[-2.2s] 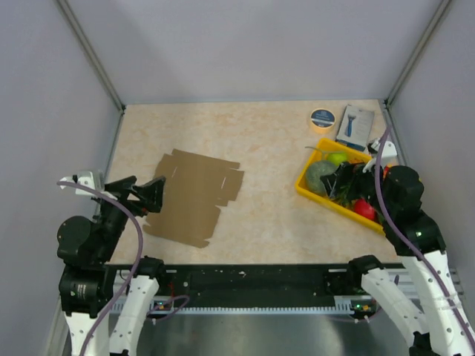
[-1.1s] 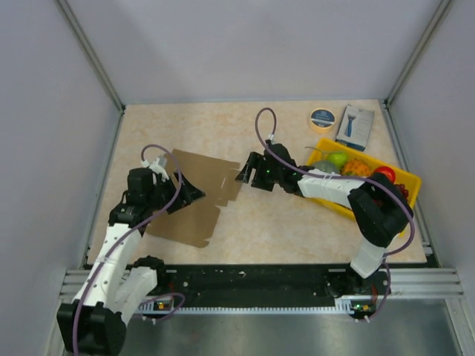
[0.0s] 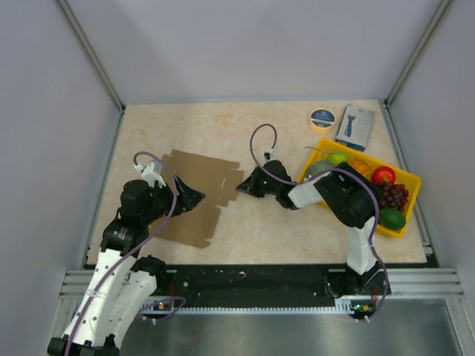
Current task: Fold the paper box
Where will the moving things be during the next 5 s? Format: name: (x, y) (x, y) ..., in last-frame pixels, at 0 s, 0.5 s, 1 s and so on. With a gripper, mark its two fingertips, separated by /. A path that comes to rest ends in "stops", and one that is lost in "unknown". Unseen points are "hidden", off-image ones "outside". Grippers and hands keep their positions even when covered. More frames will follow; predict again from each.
brown cardboard box blank: (192, 197) (216, 198) (232, 205) (236, 206) (238, 204) (239, 203) (239, 203) (240, 200) (243, 196) (245, 199) (247, 199)
robot's left gripper: (188, 199)/(204, 194) (191, 179)/(208, 173) (188, 186)/(203, 178) (185, 193)/(200, 183) (192, 189)/(203, 180) (191, 190)/(204, 181) (196, 185)/(203, 181) (199, 179)/(199, 179) (202, 168)/(202, 168) (204, 170)/(204, 170) (209, 168)/(209, 168)
robot's right gripper: (237, 188)/(237, 188) (259, 178)/(259, 178) (277, 186)/(277, 186) (278, 182)/(278, 182) (282, 178)/(282, 178) (281, 178)/(281, 178) (281, 179)/(281, 179) (281, 180)/(283, 179) (275, 139)/(288, 131) (251, 153)/(252, 140) (246, 163)/(244, 157)

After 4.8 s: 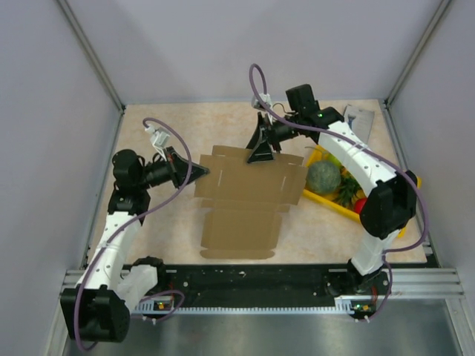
brown cardboard box blank: (247, 200) (246, 197) (246, 201) (245, 203) (245, 202) (244, 197) (243, 193) (247, 194) (249, 191) (253, 185) (253, 182)
robot's left gripper: (208, 169)/(208, 169) (209, 164)/(209, 164) (210, 167)/(210, 167) (196, 150)/(206, 157) (210, 139)/(211, 139) (220, 137)/(220, 139) (229, 139)/(229, 141) (233, 144)/(233, 144) (220, 135)/(225, 141) (186, 168)/(195, 168) (202, 175)/(205, 174)
robot's right gripper: (245, 162)/(245, 153) (247, 165)/(246, 161) (250, 168)/(249, 165) (247, 169)/(247, 169) (246, 163)/(246, 163) (244, 157)/(244, 157) (244, 158)/(244, 158) (244, 158)/(244, 158) (244, 157)/(244, 157) (253, 148)/(253, 148) (255, 145)/(255, 145)

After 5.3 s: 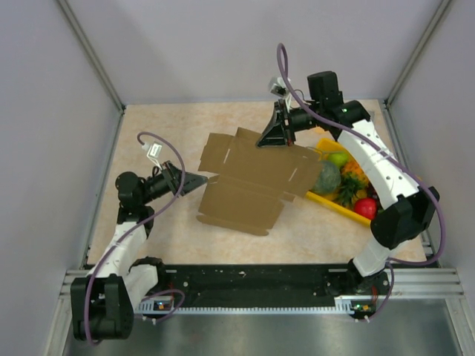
brown cardboard box blank: (254, 179) (255, 181) (252, 182) (251, 184) (254, 179) (252, 187) (252, 193) (250, 197) (248, 202) (246, 207) (244, 212)
robot's left gripper: (205, 177)/(207, 177) (217, 182)/(218, 184) (220, 182)/(221, 183) (218, 182)/(219, 182) (193, 175)/(203, 177) (193, 158)/(204, 159) (207, 153)/(211, 154) (209, 164)/(214, 165) (200, 172)/(208, 171) (201, 176)/(208, 174) (216, 175)/(225, 177)
robot's right gripper: (256, 144)/(256, 144) (254, 145)/(254, 145) (253, 143)/(253, 143) (254, 143)/(254, 143) (254, 145)/(254, 145) (251, 150)/(251, 150) (250, 152)/(250, 152) (246, 163)/(246, 163) (248, 170)/(251, 166) (251, 164)/(251, 164) (249, 171)/(249, 171)

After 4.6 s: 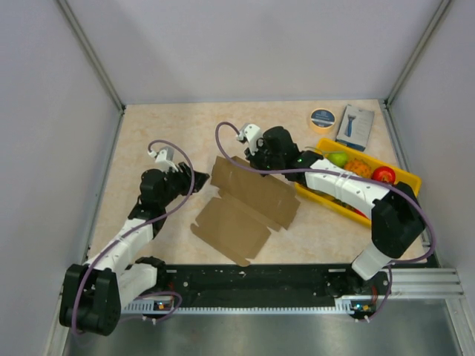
brown cardboard box blank: (246, 208) (244, 213) (243, 217) (241, 214) (238, 208) (234, 204) (235, 209) (238, 217) (238, 212) (240, 213) (246, 213)
robot's left gripper: (201, 176)/(208, 175) (217, 169)/(226, 173) (220, 159)/(227, 163) (224, 165)/(226, 166) (222, 163)/(222, 163) (204, 159)/(204, 159) (202, 168)/(202, 168) (204, 176)/(204, 176) (207, 169)/(207, 169) stops
robot's right gripper: (250, 165)/(251, 164) (248, 171)/(248, 171) (246, 171)/(246, 171) (245, 172)/(245, 172) (256, 164)/(267, 158) (260, 151)/(270, 162) (240, 164)/(246, 178) (238, 163)/(242, 178) (241, 165)/(244, 176) (243, 167)/(245, 175) (243, 172)/(244, 174)

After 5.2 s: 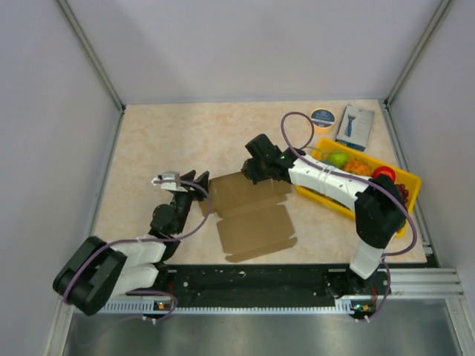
brown cardboard box blank: (249, 214) (252, 201) (254, 190) (253, 185) stops
robot's left gripper: (195, 170)/(207, 171) (179, 172)/(191, 170) (190, 193)/(202, 191) (206, 192)/(214, 192) (204, 185)/(215, 187) (213, 181)/(222, 184) (211, 182)/(218, 185) (214, 184)/(221, 187) (186, 187)/(197, 185) (204, 198)/(209, 198) (214, 195)/(222, 196)
robot's right gripper: (244, 171)/(244, 171) (244, 166)/(244, 166) (240, 161)/(240, 161) (243, 157)/(243, 157) (241, 159)/(241, 159) (239, 160)/(240, 160) stops

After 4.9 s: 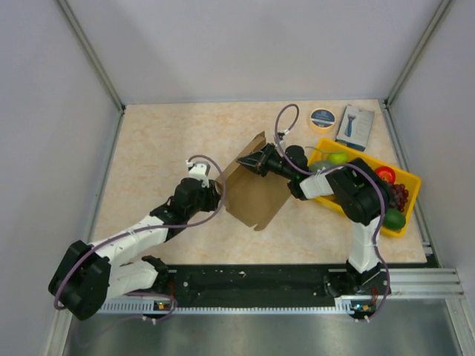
brown cardboard box blank: (252, 184) (253, 184) (254, 184) (254, 184) (254, 189) (256, 198) (257, 202) (256, 201) stops
robot's left gripper: (213, 195)/(220, 196) (217, 190)/(230, 192) (218, 187)/(232, 188) (219, 183)/(221, 183) (216, 184)/(216, 184) (218, 185)/(218, 185) (225, 184)/(225, 184) (222, 175)/(222, 175) (223, 179)/(223, 179) (213, 182)/(228, 186) (205, 182)/(222, 185)
robot's right gripper: (237, 160)/(237, 160) (237, 160)/(237, 160) (238, 159)/(238, 159) (240, 157)/(240, 157) (243, 162)/(249, 172) (268, 166)/(282, 162) (258, 162)/(269, 161) (254, 172)/(259, 174) (249, 165)/(259, 164) stops

